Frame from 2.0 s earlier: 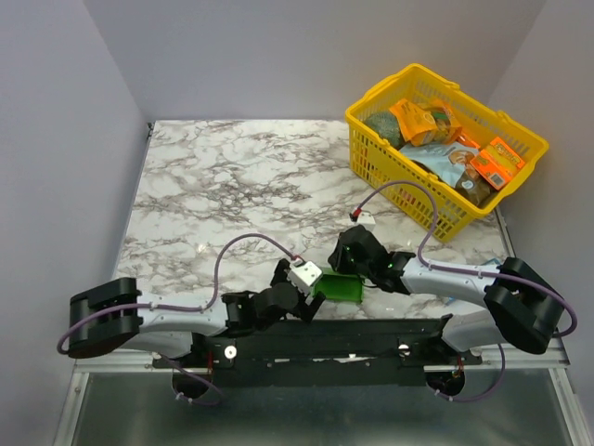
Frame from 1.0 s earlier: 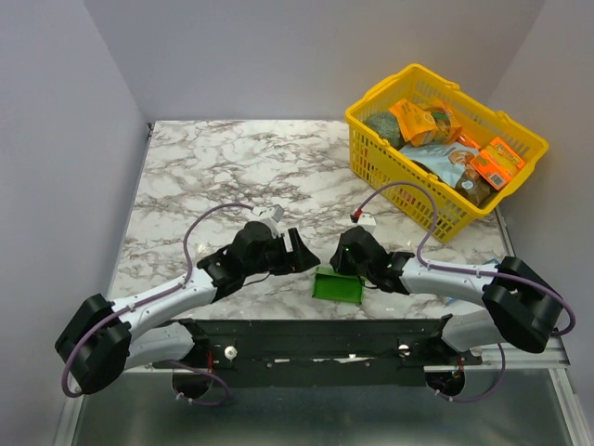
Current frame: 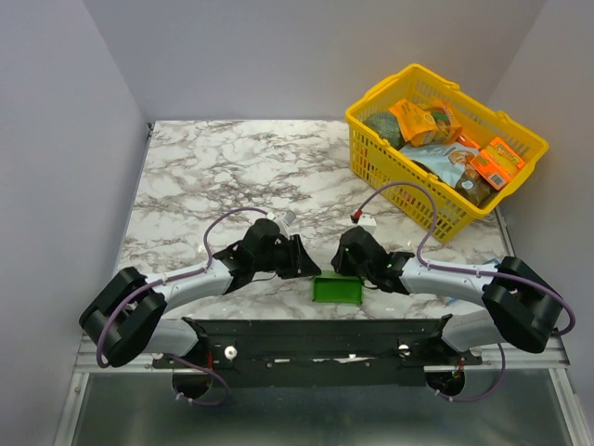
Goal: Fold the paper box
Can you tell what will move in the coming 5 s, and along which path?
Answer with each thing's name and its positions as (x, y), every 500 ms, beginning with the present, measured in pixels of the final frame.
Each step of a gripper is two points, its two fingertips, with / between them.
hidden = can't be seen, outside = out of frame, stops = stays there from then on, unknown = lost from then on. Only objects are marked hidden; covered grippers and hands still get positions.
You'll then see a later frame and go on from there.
green paper box: (338, 287) (338, 288) (337, 289) (338, 292) (342, 308) stops
robot's left gripper: (314, 272)/(321, 270) (313, 273)/(319, 273) (310, 276)/(316, 276) (310, 281)/(316, 281) (311, 284)/(317, 286) (303, 281)/(316, 285) (295, 272)/(310, 282) (311, 268)/(322, 288) (315, 283)/(322, 301) (319, 285)/(325, 298) (322, 283)/(328, 297)
robot's right gripper: (333, 261)/(337, 261) (336, 249)/(353, 249) (348, 254)/(362, 254) (361, 270)/(363, 270) (366, 285)/(368, 285) (367, 285)/(372, 285) (368, 280)/(385, 281) (371, 282)/(388, 280) (368, 288)/(383, 285) (367, 296)/(383, 293) (367, 295)/(384, 292)

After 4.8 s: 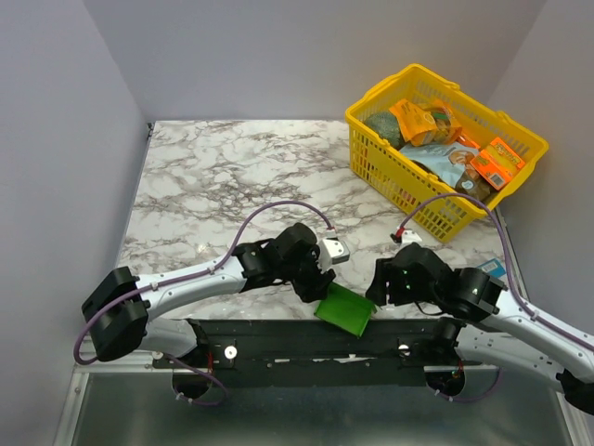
green paper box: (345, 309) (346, 308) (344, 302) (342, 296) (341, 290) (318, 279) (315, 280) (319, 274) (322, 257) (324, 250) (324, 250)
robot's left gripper: (321, 284)/(327, 297) (324, 282)/(330, 296) (324, 281)/(330, 295) (324, 279)/(331, 294) (311, 259)/(323, 281) (295, 245)/(310, 269) (293, 246)/(302, 258) (304, 254)/(304, 254) (299, 236)/(299, 236) stops
robot's right gripper: (367, 293)/(385, 290) (367, 302)/(383, 298) (372, 311)/(384, 309) (368, 310)/(374, 308) (370, 303)/(370, 303) (348, 283)/(348, 283) (347, 283)/(347, 283) (351, 271)/(351, 271) (340, 247)/(348, 243) (343, 237)/(361, 231) (342, 240)/(350, 235)

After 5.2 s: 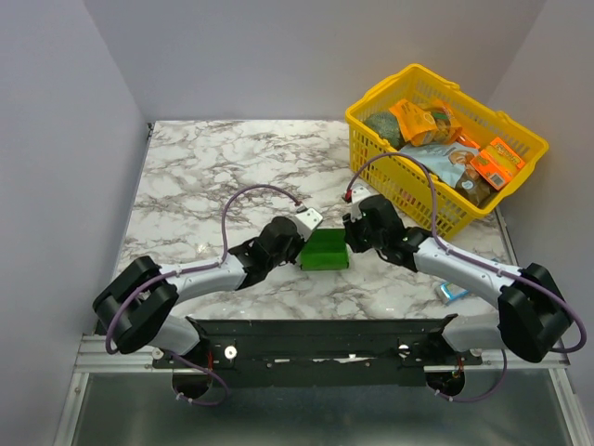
green paper box: (324, 250) (329, 244) (333, 239) (334, 241) (335, 250) (339, 253) (340, 254) (339, 258) (338, 260) stops
robot's left gripper: (301, 239)/(301, 239) (309, 225)/(309, 225) (312, 228)/(312, 228) (312, 231)/(312, 231) (312, 241)/(312, 241) (313, 245)/(313, 245) (315, 251)/(315, 251) (307, 255)/(319, 260) (299, 256)/(324, 272) (300, 264)/(324, 284) (298, 256)/(321, 268)
robot's right gripper: (345, 239)/(348, 237) (349, 235)/(349, 235) (352, 226)/(352, 226) (352, 232)/(352, 232) (350, 244)/(355, 244) (358, 261)/(372, 261) (339, 239)/(342, 239) (332, 253)/(335, 253) stops

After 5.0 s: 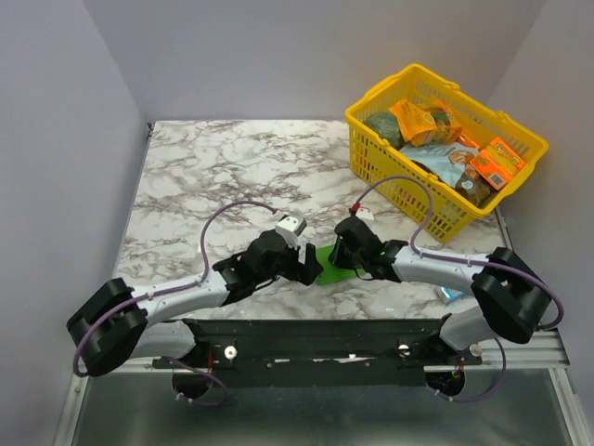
green paper box: (335, 264) (337, 263) (339, 262) (342, 257) (345, 248) (343, 243) (332, 243) (332, 242) (332, 241) (332, 240) hidden
robot's left gripper: (300, 256)/(322, 267) (309, 257)/(323, 259) (300, 246)/(325, 252) (270, 227)/(296, 229) (251, 222)/(278, 225) (245, 220)/(271, 223) (244, 214)/(270, 217) (244, 217)/(270, 220) (244, 217)/(270, 220) (248, 219)/(273, 223) (253, 213)/(276, 227)
robot's right gripper: (331, 257)/(335, 257) (332, 256)/(344, 257) (336, 264)/(357, 254) (332, 292)/(347, 270) (341, 276)/(352, 254) (322, 263)/(328, 249) (299, 262)/(310, 238) (321, 265)/(332, 242) (328, 255)/(330, 248) (322, 256)/(323, 252) (324, 262)/(324, 262)

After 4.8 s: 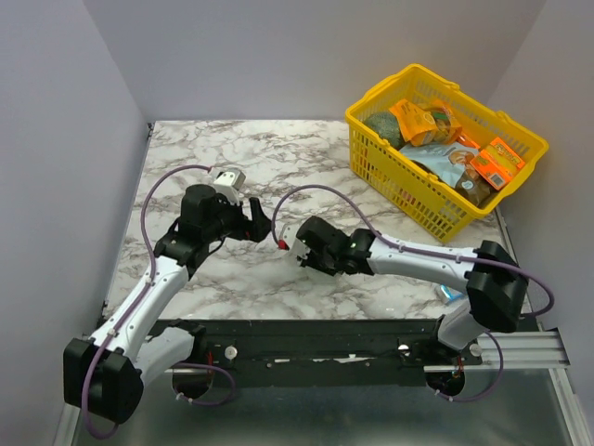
green paper box: hidden hidden (315, 277) (317, 263) (320, 261) (323, 260) (326, 259) stops
robot's left gripper: (248, 217)/(273, 223) (271, 225)/(285, 247) (253, 227)/(274, 245) (273, 226)/(287, 236) (277, 218)/(294, 227) (276, 228)/(294, 228) (284, 226)/(302, 222) (292, 212)/(311, 209) (304, 224)/(319, 223) (307, 232)/(321, 232) (309, 238)/(324, 238)
robot's right gripper: (322, 262)/(323, 260) (325, 266)/(325, 266) (330, 259)/(330, 259) (329, 249)/(329, 249) (332, 244)/(332, 244) (330, 245)/(330, 245) (327, 257)/(339, 237) (339, 243)/(364, 233) (349, 259)/(367, 268) (353, 245)/(368, 257) (355, 236)/(368, 249)

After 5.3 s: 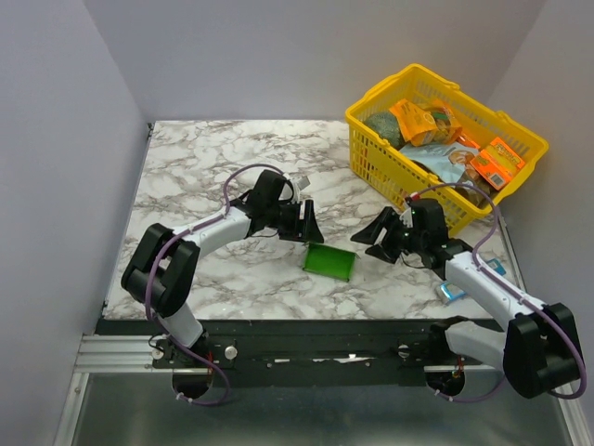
green paper box: (329, 261) (328, 263) (328, 262) (326, 265) (323, 269) (321, 273) (318, 276) (318, 277) (318, 278) (318, 277) (318, 273)
robot's left gripper: (308, 239)/(323, 240) (304, 242)/(320, 243) (297, 237)/(317, 240) (296, 243)/(313, 245) (299, 246)/(314, 246) (303, 251)/(318, 250) (290, 239)/(310, 239) (290, 248)/(310, 249) (294, 257)/(311, 256) (299, 257)/(312, 256) (306, 260)/(313, 259)
robot's right gripper: (353, 238)/(365, 250) (347, 243)/(359, 256) (348, 243)/(362, 255) (347, 238)/(359, 248) (340, 250)/(351, 258) (335, 260)/(345, 269) (341, 260)/(354, 273) (341, 265)/(353, 280) (338, 264)/(348, 279) (334, 269)/(343, 281) (333, 272)/(342, 283)

